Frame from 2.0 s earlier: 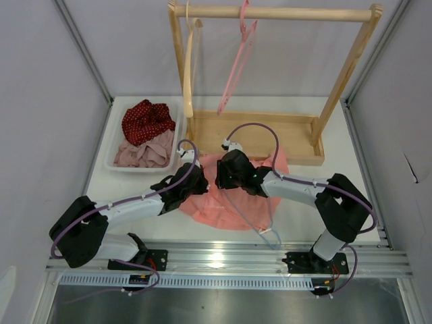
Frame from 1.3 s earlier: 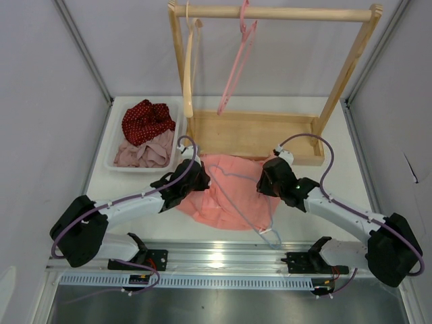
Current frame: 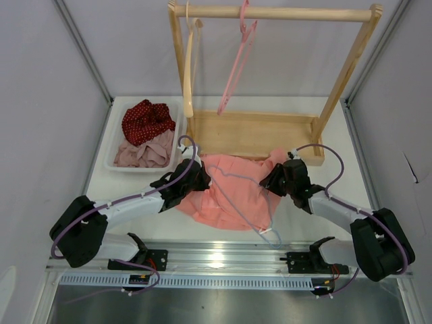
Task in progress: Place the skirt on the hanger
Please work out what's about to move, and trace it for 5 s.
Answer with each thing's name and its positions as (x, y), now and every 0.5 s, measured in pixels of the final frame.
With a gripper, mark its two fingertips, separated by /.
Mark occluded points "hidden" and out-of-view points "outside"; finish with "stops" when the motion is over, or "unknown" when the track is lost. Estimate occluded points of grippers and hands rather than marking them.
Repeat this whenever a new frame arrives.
robot's left gripper: (209, 178)/(209, 178) (209, 178)/(209, 178) (209, 178)/(209, 178) (209, 178)/(209, 178) (209, 178)/(209, 178) (204, 176)/(204, 176) (200, 174)/(200, 174) (200, 173)/(200, 173) (200, 172)/(200, 172) (202, 172)/(202, 172) (204, 173)/(206, 173)
robot's right gripper: (261, 182)/(266, 185) (261, 177)/(265, 179) (256, 180)/(259, 181) (250, 180)/(253, 181) (256, 177)/(258, 178) (261, 177)/(263, 178) (264, 178)/(265, 179) (259, 181)/(261, 181) stops

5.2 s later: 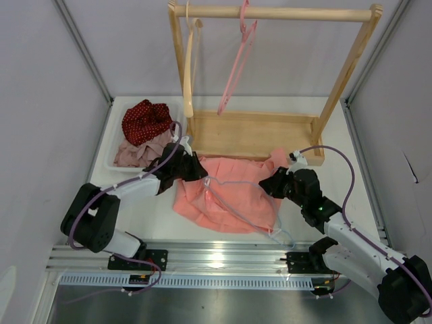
robot's left gripper: (205, 174)/(207, 174) (208, 175)/(210, 175) (205, 178)/(209, 177) (202, 179)/(205, 179) (190, 178)/(197, 177) (193, 186)/(204, 187) (200, 187)/(210, 190) (202, 187)/(210, 189) (208, 187)/(209, 187) (206, 188)/(206, 188) (204, 188)/(204, 188)

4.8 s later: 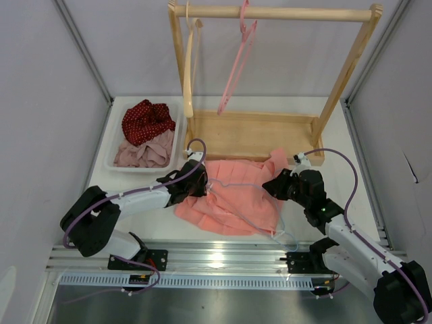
robot's right gripper: (264, 185)/(265, 185) (263, 186)/(265, 186) (263, 187)/(265, 187) (261, 184)/(263, 184) (260, 183)/(262, 183) (259, 182)/(261, 182) (257, 181)/(259, 181) stops

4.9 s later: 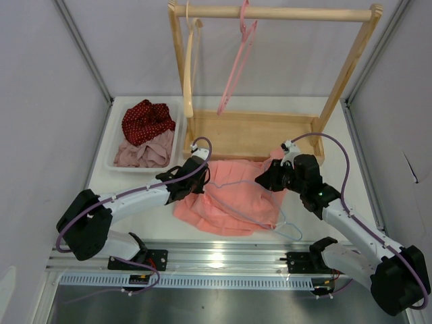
robot's left gripper: (199, 183)/(201, 184) (204, 181)/(206, 182) (206, 183)/(208, 183) (201, 185)/(203, 186) (199, 181)/(204, 182) (209, 218)/(213, 221) (206, 222)/(212, 226) (207, 211)/(213, 216) (210, 211)/(215, 215) (212, 213)/(212, 213) (221, 218)/(221, 218)

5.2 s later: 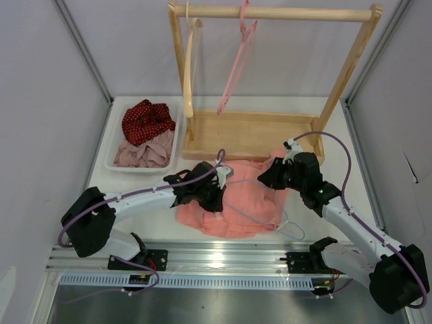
robot's left gripper: (222, 210)/(222, 210) (220, 191)/(220, 191) (215, 185)/(215, 185) (211, 183)/(211, 183) (210, 181)/(210, 181) (210, 180)/(210, 180) (210, 180)/(210, 180) (210, 179)/(210, 179) (210, 178)/(210, 178) (214, 176)/(214, 176) (217, 176)/(217, 176)
robot's right gripper: (259, 177)/(261, 177) (265, 174)/(267, 174) (269, 171)/(271, 171) (268, 177)/(270, 177) (268, 181)/(269, 181) (266, 182)/(268, 182) (266, 180)/(268, 180) (263, 180)/(265, 180) (262, 179)/(264, 179) (263, 178)/(265, 178) (263, 175)/(265, 175)

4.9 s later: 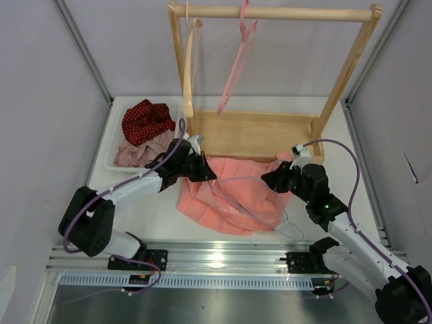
light blue wire hanger: (256, 197) (255, 197) (254, 196) (253, 195) (253, 196) (252, 195) (251, 194) (248, 192) (248, 189) (246, 187) (244, 190)
robot's left gripper: (216, 177)/(216, 177) (217, 174)/(217, 174) (216, 172)/(216, 172) (214, 170)/(214, 170) (216, 172)/(216, 172) (213, 172)/(216, 173) (212, 170)/(212, 170) (216, 174)/(216, 174) (215, 173)/(217, 174) (209, 169)/(214, 172) (205, 159)/(214, 164)
robot's right gripper: (263, 176)/(265, 176) (262, 176)/(264, 176) (263, 174)/(265, 174) (261, 174)/(262, 174) (260, 175)/(262, 175) (262, 175)/(263, 175) (260, 174)/(261, 174) (254, 173)/(255, 173) (253, 169)/(254, 168) (250, 167)/(251, 167) (247, 172)/(248, 171)

